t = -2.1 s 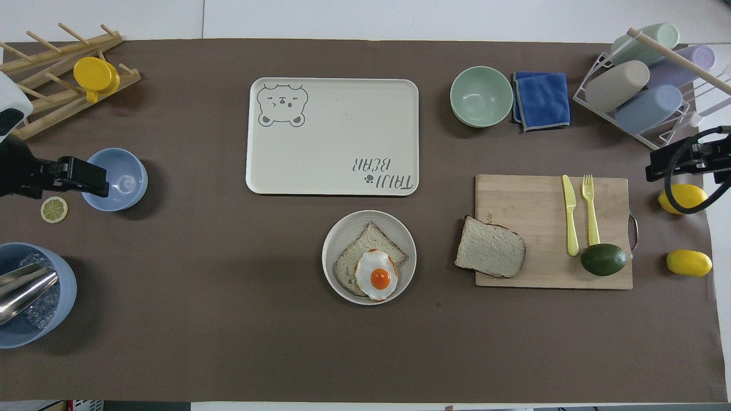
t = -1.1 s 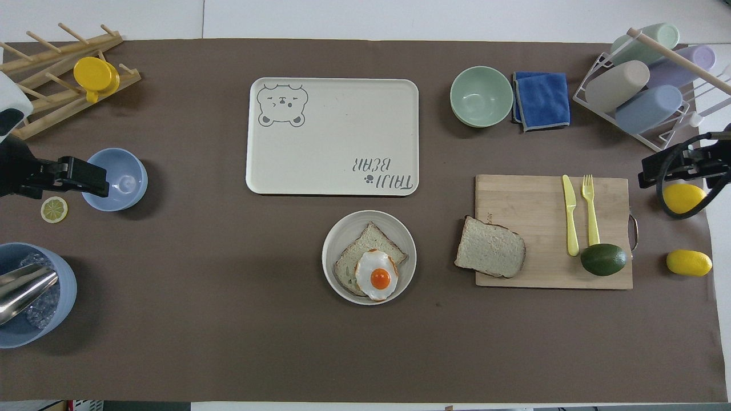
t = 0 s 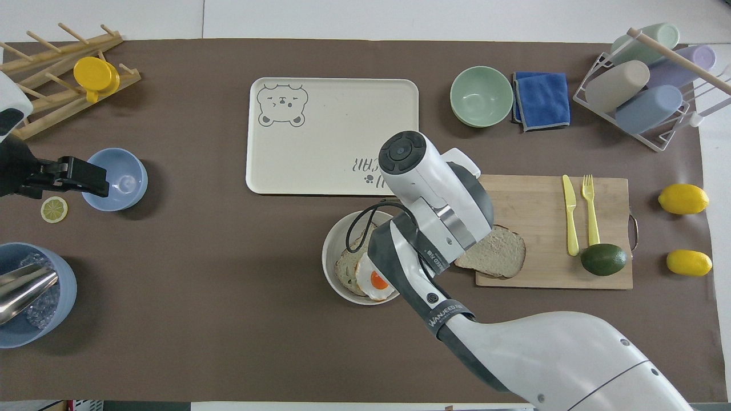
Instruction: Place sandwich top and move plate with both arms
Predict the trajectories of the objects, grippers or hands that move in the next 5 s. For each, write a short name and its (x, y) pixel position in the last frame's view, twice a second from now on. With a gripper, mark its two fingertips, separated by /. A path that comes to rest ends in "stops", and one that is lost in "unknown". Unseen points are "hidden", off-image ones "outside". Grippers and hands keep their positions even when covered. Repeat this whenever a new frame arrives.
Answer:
plain bread slice: (490, 248) (490, 248) (490, 248) (490, 248) (450, 240) (425, 242) (375, 257) stops
robot's left gripper: (102, 188)/(38, 191) (102, 188)/(38, 191) (102, 188)/(38, 191) (102, 188)/(38, 191) (102, 188)/(38, 191) (102, 188)/(38, 191) (102, 188)/(38, 191) (102, 188)/(38, 191) (105, 187)/(41, 190) (178, 208)/(121, 208) (269, 230)/(221, 233)
robot's right gripper: (470, 226)/(432, 224) (476, 241)/(443, 240) (480, 247)/(450, 248) (479, 254)/(457, 255) (450, 245)/(445, 246) (373, 270)/(370, 272) (357, 270)/(354, 272) (354, 264)/(332, 271) (462, 214)/(411, 219) (609, 202)/(547, 201) (690, 194)/(624, 196)

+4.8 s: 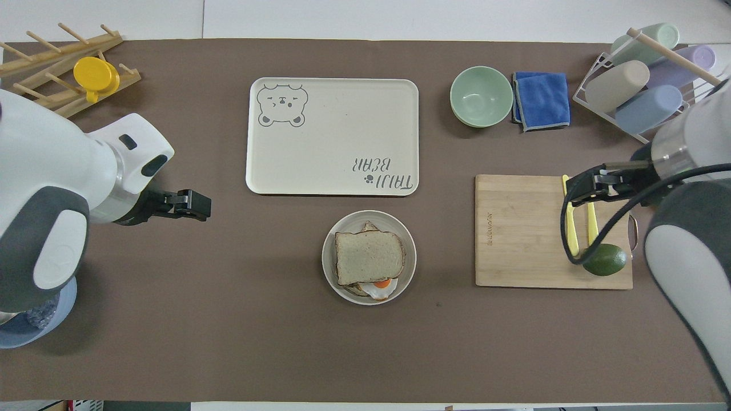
plain bread slice: (369, 257) (369, 257) (369, 257) (369, 257) (369, 257) (367, 258) (368, 261) (360, 247) (339, 205) (321, 154) (324, 132)
round white plate: (369, 257) (369, 257) (369, 257) (369, 257) (369, 257) (367, 258) (368, 261) (359, 249) (340, 210) (324, 159) (327, 136)
bread slice with fried egg: (370, 261) (370, 261) (370, 261) (370, 261) (370, 261) (368, 263) (369, 267) (360, 255) (341, 216) (325, 165) (328, 141)
robot's left gripper: (226, 218)/(174, 220) (300, 247)/(255, 249) (324, 253)/(284, 257) (332, 261)/(297, 265) (332, 267)/(308, 269) (329, 268)/(318, 269) (329, 268)/(326, 268) (325, 262)/(323, 263) (291, 218)/(289, 219) (271, 165)/(269, 166) (288, 144)/(287, 145)
robot's right gripper: (672, 194)/(607, 195) (690, 200)/(626, 202) (692, 200)/(628, 203) (712, 196)/(646, 199) (722, 197)/(657, 198) (724, 197)/(658, 198) (723, 197)/(658, 198) stops

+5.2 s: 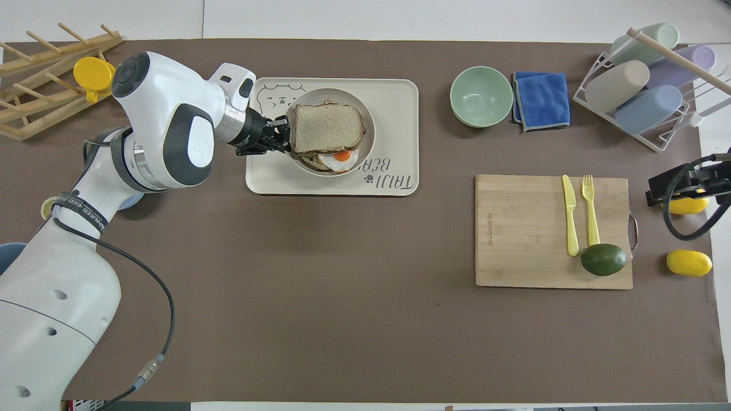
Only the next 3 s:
plain bread slice: (327, 128) (340, 134) stops
round white plate: (329, 131) (342, 138) stops
bread slice with fried egg: (330, 136) (343, 142) stops
robot's left gripper: (292, 143)/(290, 144) (302, 149)/(299, 150) (292, 128)/(262, 141) (194, 135)/(143, 140) (127, 174)/(64, 177) (102, 202)/(36, 207) (110, 201)/(46, 205)

